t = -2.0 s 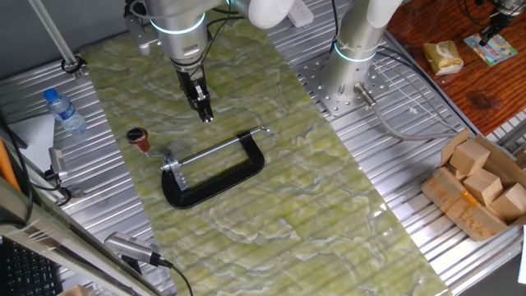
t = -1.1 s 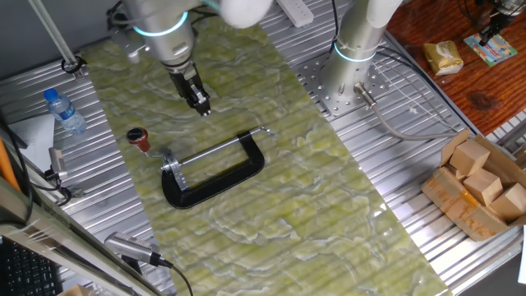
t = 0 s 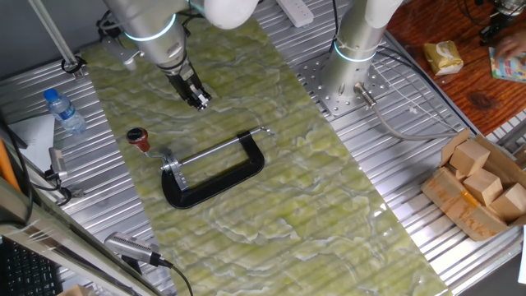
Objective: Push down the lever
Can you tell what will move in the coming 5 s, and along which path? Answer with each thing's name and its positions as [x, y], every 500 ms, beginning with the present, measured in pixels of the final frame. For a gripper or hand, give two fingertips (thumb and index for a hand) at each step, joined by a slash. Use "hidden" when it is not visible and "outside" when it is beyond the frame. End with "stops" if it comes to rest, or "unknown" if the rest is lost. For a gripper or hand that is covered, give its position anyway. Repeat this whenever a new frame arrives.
human hand: [507, 59]/[496, 59] [523, 66]/[515, 56] outside outside outside outside outside outside outside outside outside
gripper: [206, 108]/[206, 108] [206, 108]/[206, 108] [206, 107]/[206, 107] [205, 108]/[205, 108] [196, 127]/[196, 127] [191, 147]/[191, 147] [189, 159]/[189, 159] [189, 171]/[189, 171] [189, 172]/[189, 172] [184, 171]/[184, 171] [166, 161]/[166, 161]

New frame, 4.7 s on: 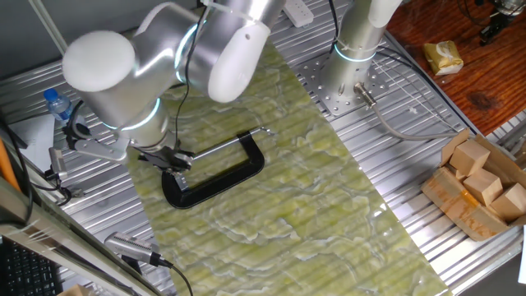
metal lever with red knob: [143, 143] [143, 143] [142, 141] [140, 137] [136, 130] [135, 128] [134, 125] [134, 125] [135, 127] [135, 130] [136, 133]
gripper: [179, 169]/[179, 169] [162, 159]/[162, 159] [159, 153]/[159, 153] [152, 144]/[152, 144] [146, 138]/[146, 138] [143, 134]/[143, 134] [140, 133]/[140, 133] [139, 135]/[139, 135] [142, 134]/[142, 134] [141, 138]/[141, 138] [141, 140]/[141, 140]

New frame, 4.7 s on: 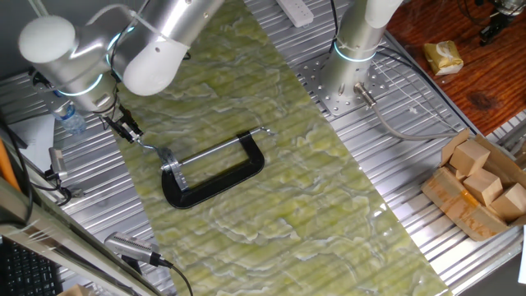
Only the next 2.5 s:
gripper: [141, 138]/[141, 138] [141, 141]/[141, 141] [141, 143]/[141, 143] [141, 137]/[141, 137] [158, 145]/[158, 145] [190, 141]/[190, 141]

